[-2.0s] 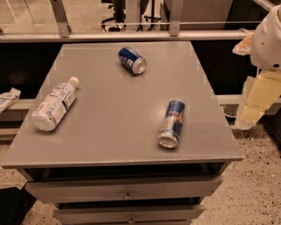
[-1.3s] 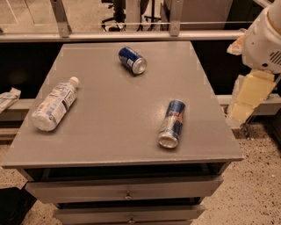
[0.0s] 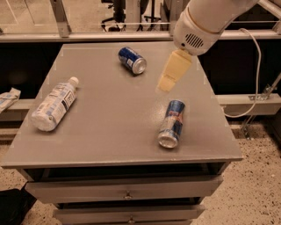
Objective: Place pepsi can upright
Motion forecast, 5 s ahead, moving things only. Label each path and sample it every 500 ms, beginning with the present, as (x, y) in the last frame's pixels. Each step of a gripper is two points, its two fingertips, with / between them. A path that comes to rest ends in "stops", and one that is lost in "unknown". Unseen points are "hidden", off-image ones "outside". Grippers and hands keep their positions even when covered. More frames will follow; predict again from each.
robot gripper with yellow fingers: (160, 92)/(177, 40) (151, 84)/(172, 36) (140, 69)/(166, 29) (130, 57)/(159, 24) (121, 53)/(152, 24) (114, 52)/(146, 25) (111, 54)/(144, 29) (111, 60)/(144, 35) (111, 64)/(144, 41) (111, 69)/(144, 46) (113, 70)/(140, 51)

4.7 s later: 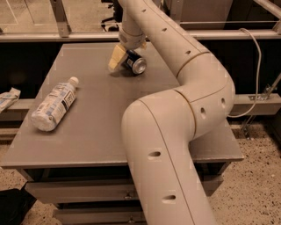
blue pepsi can: (132, 60) (132, 60) (137, 56) (144, 50) (152, 49) (159, 50) (166, 50) (166, 49) (170, 48) (174, 51) (177, 58)
robot gripper with yellow fingers: (110, 71)/(144, 47) (115, 70)/(139, 52) (122, 64)/(142, 49) (130, 54)/(149, 42) (138, 52)/(153, 39) (145, 52)/(157, 39) (151, 52)/(162, 38) (151, 51)/(162, 37) (157, 50)/(167, 35) (161, 51)/(171, 37) (165, 57)/(174, 44)

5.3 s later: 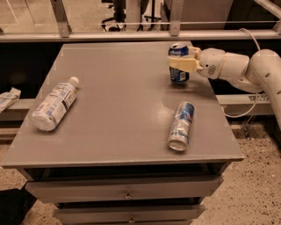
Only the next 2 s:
blue pepsi can: (179, 63) (183, 66) (186, 69) stops
robot gripper with yellow fingers: (169, 62)/(176, 48) (173, 64)/(181, 52) (176, 69)/(186, 54) (177, 77)/(191, 52) (186, 81)/(198, 46)

